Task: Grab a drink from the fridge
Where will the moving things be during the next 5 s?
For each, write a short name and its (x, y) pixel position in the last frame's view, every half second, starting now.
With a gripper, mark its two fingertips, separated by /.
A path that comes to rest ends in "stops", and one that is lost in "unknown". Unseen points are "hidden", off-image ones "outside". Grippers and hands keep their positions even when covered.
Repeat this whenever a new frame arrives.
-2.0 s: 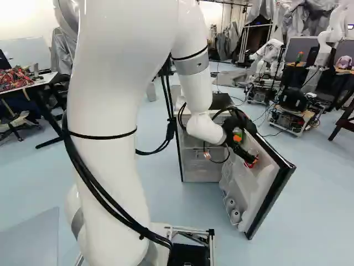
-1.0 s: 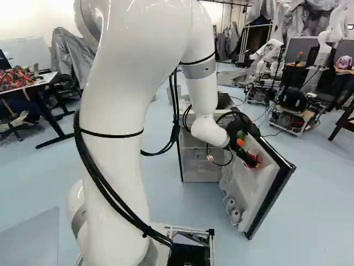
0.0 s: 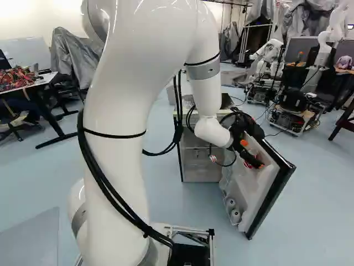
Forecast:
red soda can: (251, 158) (253, 160) (252, 160) (250, 159) (246, 159) (244, 159) (242, 159) (241, 158) stops
mini fridge door: (255, 176) (256, 176) (255, 176) (253, 176) (251, 176) (250, 176) (248, 176) stops
robot gripper: (263, 166)/(247, 144) (260, 159)/(253, 149) (259, 159)/(253, 149) (257, 157)/(252, 148) (256, 155)/(252, 148) (254, 153)/(252, 149) (251, 152)/(250, 149) (251, 155)/(247, 147) (254, 161)/(242, 144) (255, 163)/(239, 142) (254, 162)/(237, 141)

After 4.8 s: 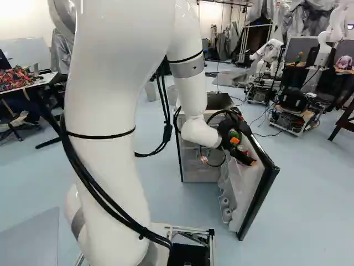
robot gripper: (255, 163)/(239, 142) (251, 161)/(235, 140) (249, 162)/(233, 142) (247, 164)/(233, 143) (246, 164)/(232, 143) (245, 163)/(233, 142) (244, 162)/(233, 141) (244, 160)/(234, 139) (247, 159)/(237, 138) (247, 160)/(238, 139) (246, 163)/(237, 142)

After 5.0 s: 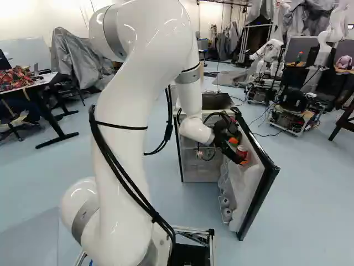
red soda can: (241, 155) (241, 155) (242, 155) (241, 154) (238, 152) (231, 154) (211, 189) (200, 210) stops
robot gripper: (246, 163)/(237, 142) (245, 161)/(239, 145) (245, 157)/(241, 147) (243, 157)/(240, 147) (241, 153)/(237, 143) (238, 150)/(236, 142) (233, 146)/(233, 143) (228, 145)/(229, 142) (223, 141)/(224, 138) (216, 134)/(217, 131) (206, 127)/(207, 123)

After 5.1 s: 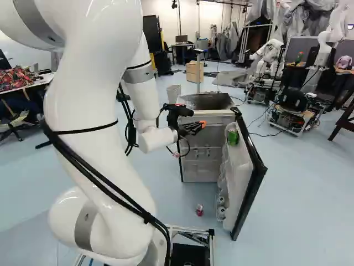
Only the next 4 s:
robot gripper: (205, 125)/(205, 122) (197, 122)/(198, 119) (190, 119)/(190, 116) (187, 118)/(187, 115) (184, 118)/(184, 116) (177, 119)/(177, 117) (173, 122)/(173, 119) (170, 124)/(169, 121) (166, 126)/(165, 123)

